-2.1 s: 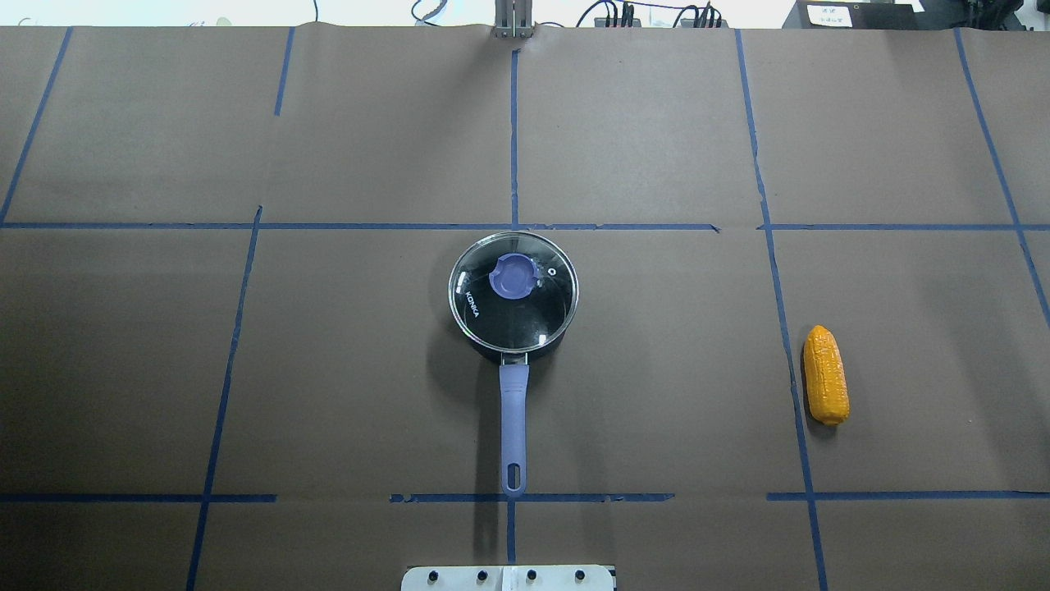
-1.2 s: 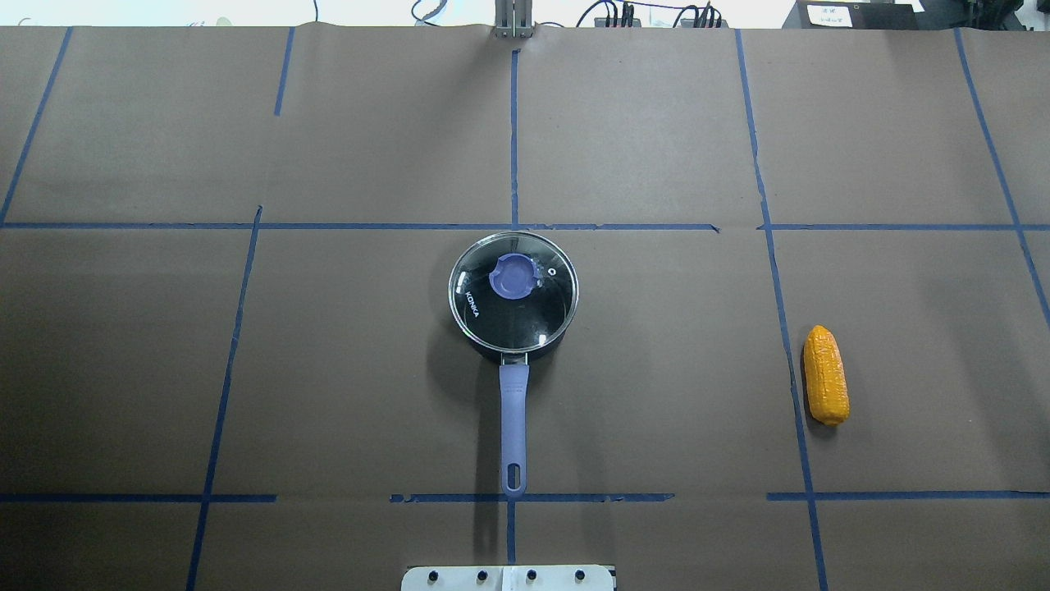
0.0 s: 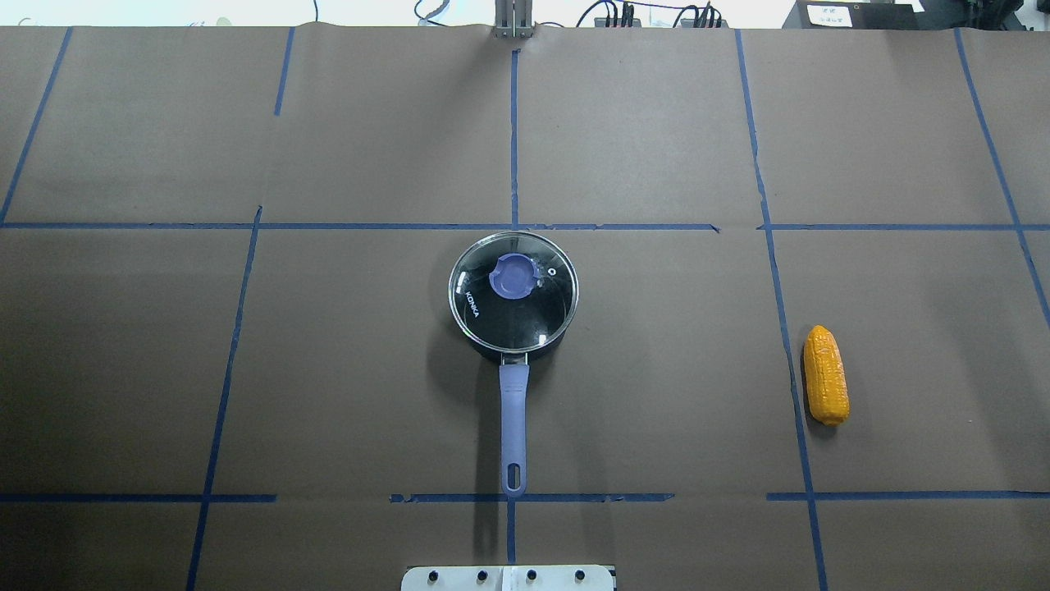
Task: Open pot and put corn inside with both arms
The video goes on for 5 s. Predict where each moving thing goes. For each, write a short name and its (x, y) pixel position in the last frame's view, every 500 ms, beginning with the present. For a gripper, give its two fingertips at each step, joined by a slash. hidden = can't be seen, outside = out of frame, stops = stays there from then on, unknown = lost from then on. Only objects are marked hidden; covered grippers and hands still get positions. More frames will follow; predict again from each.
robot's left gripper: outside outside (132, 256)/(195, 254) (334, 298)/(406, 295) (425, 273)/(497, 270) (458, 265)/(528, 264) (469, 268)/(537, 268) (472, 275)/(539, 276) (476, 277)/(540, 278) (487, 279)/(533, 280) (489, 261)/(538, 262)

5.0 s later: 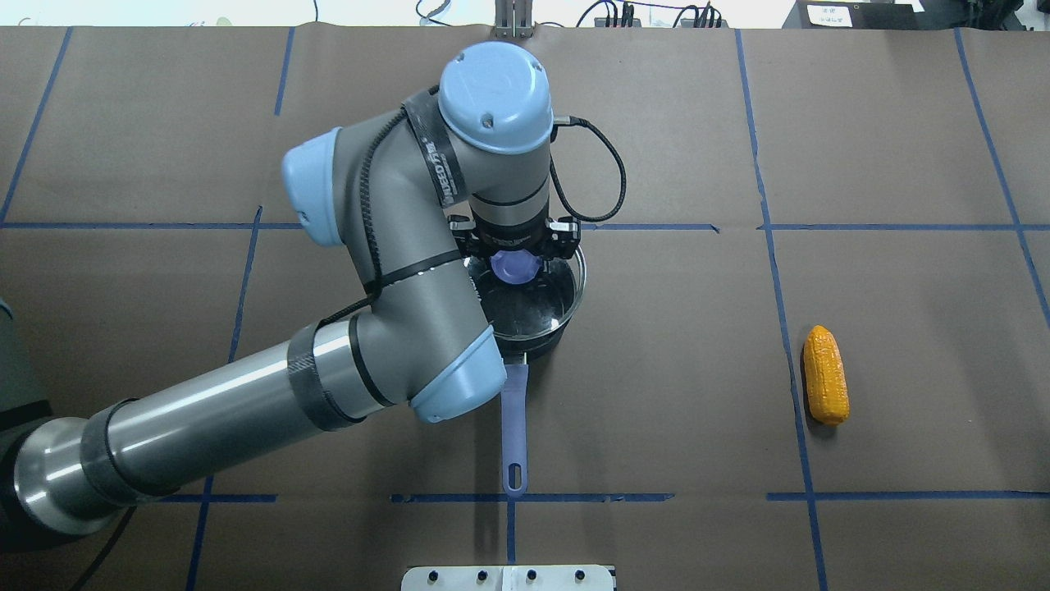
glass lid with purple knob: (517, 277) (410, 263) (291, 286) (275, 313) (298, 331) stops
yellow corn cob: (825, 374) (825, 374) (825, 374) (825, 374) (825, 374) (825, 374) (825, 374) (825, 374) (825, 374) (806, 370) (759, 359)
robot's left gripper: (490, 262)/(539, 263) (375, 244)/(426, 248) (249, 272)/(296, 280) (243, 302)/(288, 304) (273, 320)/(316, 321) (271, 309)/(331, 311) (221, 283)/(292, 282) (197, 292)/(270, 288) (188, 297)/(262, 288) stops
robot's right gripper: outside outside outside outside outside outside (944, 300)/(1002, 300) (835, 349)/(897, 357) (798, 367)/(855, 375) (801, 368)/(847, 374) (789, 363)/(814, 366)

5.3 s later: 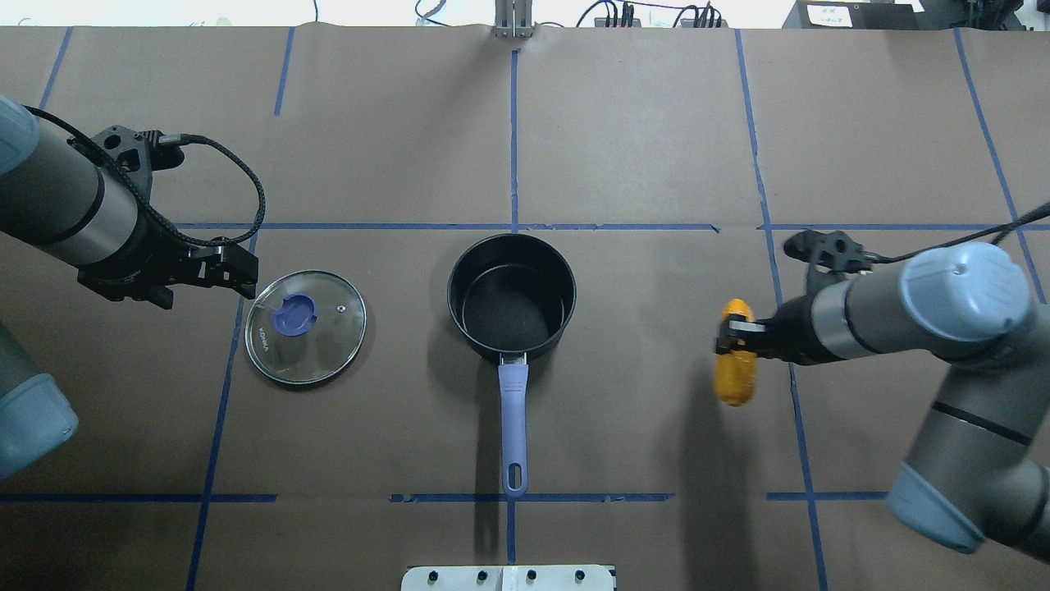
yellow corn cob: (735, 353) (596, 310) (533, 291) (519, 303) stops
robot's left gripper: (174, 301)/(250, 291) (169, 303)/(245, 293) (169, 304)/(245, 294) (172, 306)/(248, 296) (116, 310)/(192, 312) outside/(22, 293) outside outside outside outside outside
robot's right gripper: (719, 345)/(743, 350) (560, 296)/(586, 305) (518, 276)/(544, 286) (506, 267)/(558, 287) (619, 244)/(680, 263) (848, 224)/(907, 224) outside outside stops

